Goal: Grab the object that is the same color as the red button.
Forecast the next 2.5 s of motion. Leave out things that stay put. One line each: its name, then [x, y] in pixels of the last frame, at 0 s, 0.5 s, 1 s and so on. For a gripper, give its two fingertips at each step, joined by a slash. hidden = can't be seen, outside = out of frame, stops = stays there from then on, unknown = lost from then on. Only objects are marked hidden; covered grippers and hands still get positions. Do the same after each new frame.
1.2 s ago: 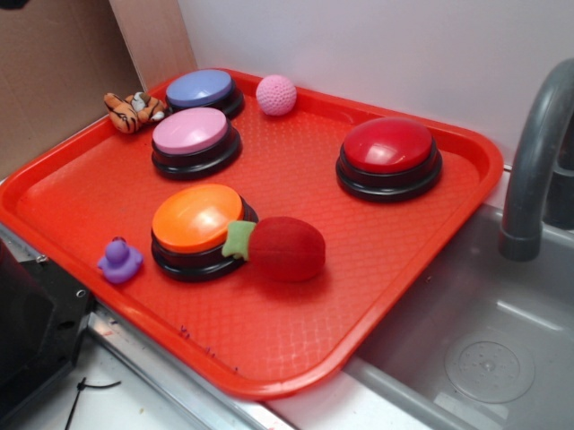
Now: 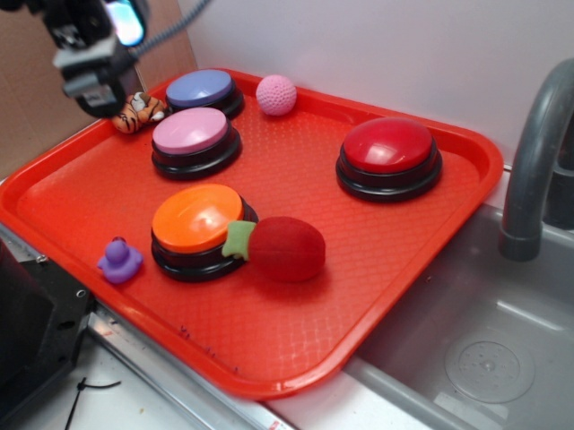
red plush strawberry: [279, 248] [279, 248] [279, 248] [283, 249] [244, 196] [154, 107]
robot's right gripper: [149, 47]/[136, 98] [269, 139]/[239, 192] [313, 216]/[275, 265] [325, 252]/[289, 300] [284, 230]/[266, 264] [172, 119]/[178, 139]

